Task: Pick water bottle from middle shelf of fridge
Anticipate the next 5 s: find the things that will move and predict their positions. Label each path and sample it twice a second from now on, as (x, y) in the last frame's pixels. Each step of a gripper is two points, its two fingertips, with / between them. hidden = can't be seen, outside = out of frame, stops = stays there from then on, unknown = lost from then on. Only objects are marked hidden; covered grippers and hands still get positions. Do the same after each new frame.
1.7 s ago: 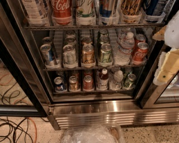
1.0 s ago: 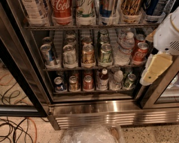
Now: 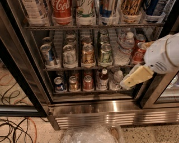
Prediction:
robot gripper with yellow fingers: (122, 85)/(142, 46) (118, 85)/(142, 50) (113, 86)/(141, 55) (110, 86)/(140, 57) (107, 80)/(140, 58) (105, 77)/(142, 61) (104, 74)/(143, 61) (105, 71)/(145, 59) (106, 69)/(147, 59) (107, 70)/(148, 58) (106, 71)/(147, 60)

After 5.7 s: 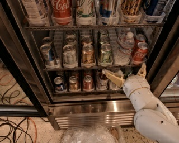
robot gripper with yellow fingers: (104, 71)/(144, 64) (104, 70)/(143, 64) (103, 67)/(141, 64) (102, 65)/(139, 65) (103, 65)/(140, 64) (103, 63)/(141, 61) (104, 62)/(141, 61) (109, 59)/(135, 58) (113, 58)/(131, 58) (113, 54)/(132, 54) (113, 51)/(133, 51)

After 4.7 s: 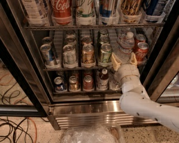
clear plastic water bottle: (125, 50) (124, 50) (124, 49) (124, 49) (124, 49) (123, 48) (124, 48) (124, 48) (125, 49) (127, 47) (128, 45)
robot gripper with yellow fingers: (113, 53)/(133, 53) (113, 51)/(133, 51) (113, 49)/(133, 49) (115, 49)/(132, 48) (116, 48)/(131, 48) (116, 48)/(130, 48) (116, 48)/(130, 48) (117, 49)/(131, 49) (117, 49)/(131, 49) (119, 46)/(133, 47) (121, 44)/(135, 44)

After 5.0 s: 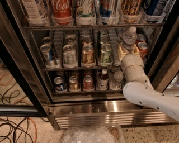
clear plastic water bottle: (128, 45) (130, 44) (131, 45) (131, 46) (132, 48) (131, 49) (130, 50) (128, 54) (129, 61) (130, 68) (134, 77)
robot gripper with yellow fingers: (121, 44)/(135, 44) (122, 43)/(137, 43) (123, 44)/(139, 44) (123, 46)/(139, 46) (124, 48)/(140, 47) (123, 50)/(140, 49) (121, 51)/(139, 50) (119, 57)/(137, 54) (119, 63)/(139, 60) (120, 69)/(141, 66) (123, 77)/(145, 75)

